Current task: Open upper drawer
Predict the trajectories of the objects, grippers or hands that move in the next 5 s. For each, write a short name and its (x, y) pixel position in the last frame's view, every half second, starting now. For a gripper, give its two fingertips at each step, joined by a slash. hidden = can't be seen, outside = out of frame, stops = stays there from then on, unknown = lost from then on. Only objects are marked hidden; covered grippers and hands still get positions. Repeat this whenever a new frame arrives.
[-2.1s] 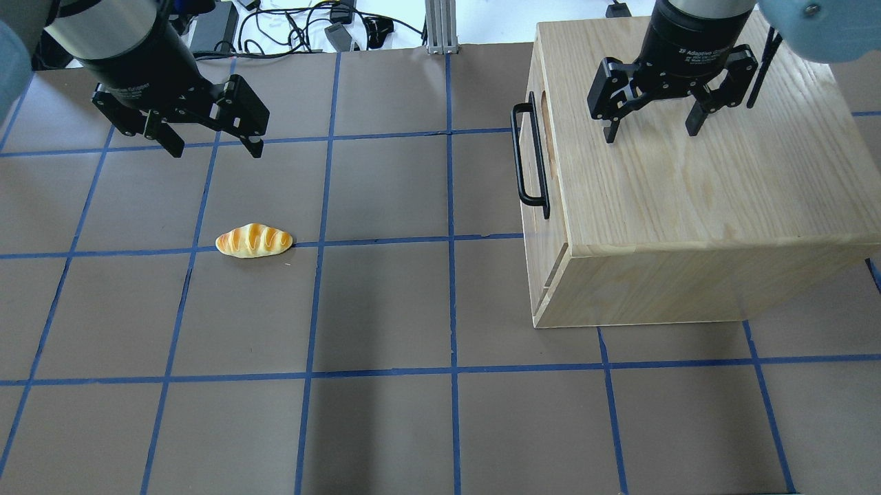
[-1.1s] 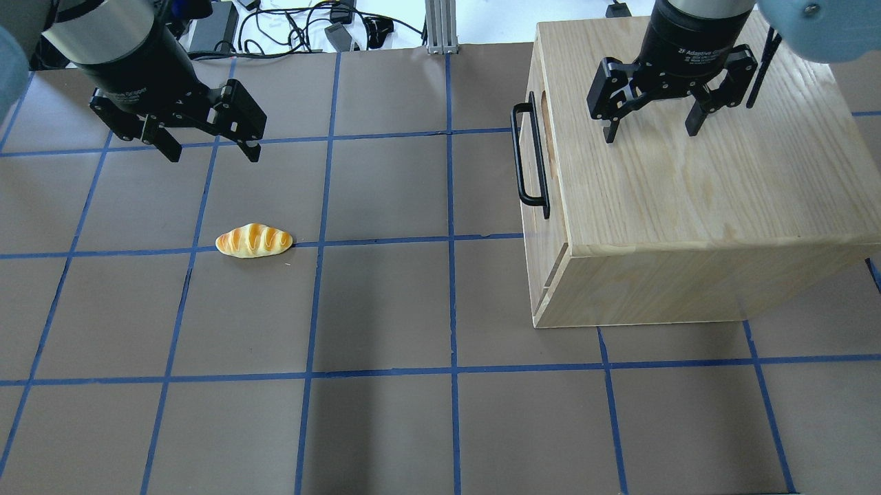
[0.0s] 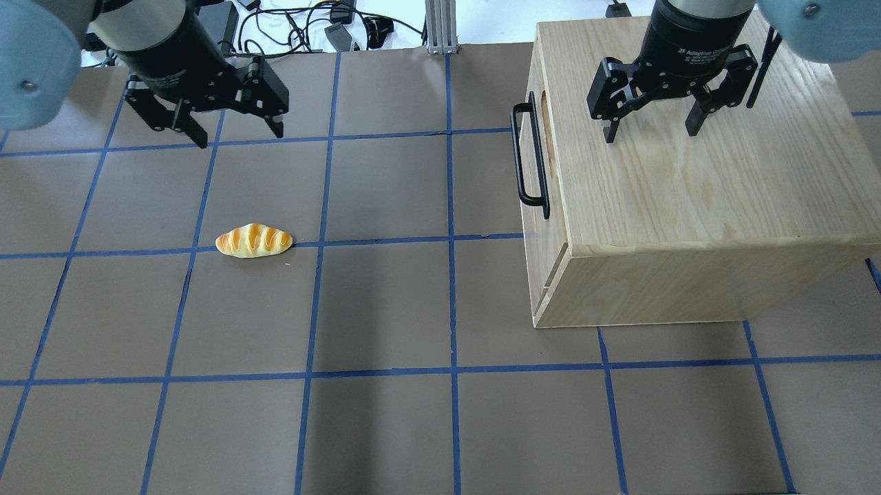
wooden upper drawer with black handle: (644, 159) (644, 159) (644, 159) (644, 159) (644, 159) (644, 159) (644, 159) (643, 159) (635, 159) (620, 160) (599, 161)
robot's left gripper: (209, 142)/(279, 132) (344, 129)/(403, 104) (445, 143)/(500, 115) (463, 156)/(517, 130) (466, 165)/(520, 140) (477, 175)/(532, 152) (475, 176)/(530, 155) (465, 173)/(521, 155) (458, 175)/(513, 161) (447, 170)/(503, 160) (426, 168)/(481, 159)

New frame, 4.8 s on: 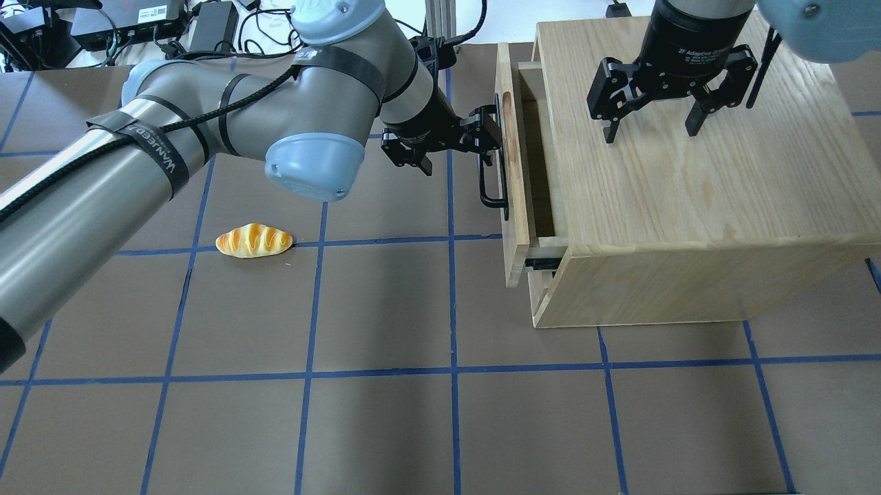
wooden upper drawer with black handle: (606, 161) (587, 162) (568, 163) (546, 164) (522, 166) (499, 166) (492, 167) (486, 167) stops
robot's left gripper: (432, 170)/(488, 161) (413, 166)/(468, 157) (393, 166)/(447, 157) (376, 171)/(431, 162) (350, 173)/(405, 164) (324, 173)/(379, 163) (315, 173)/(370, 163) (288, 169)/(345, 156) (215, 156)/(282, 147) (165, 149)/(242, 146) (165, 147)/(242, 145)

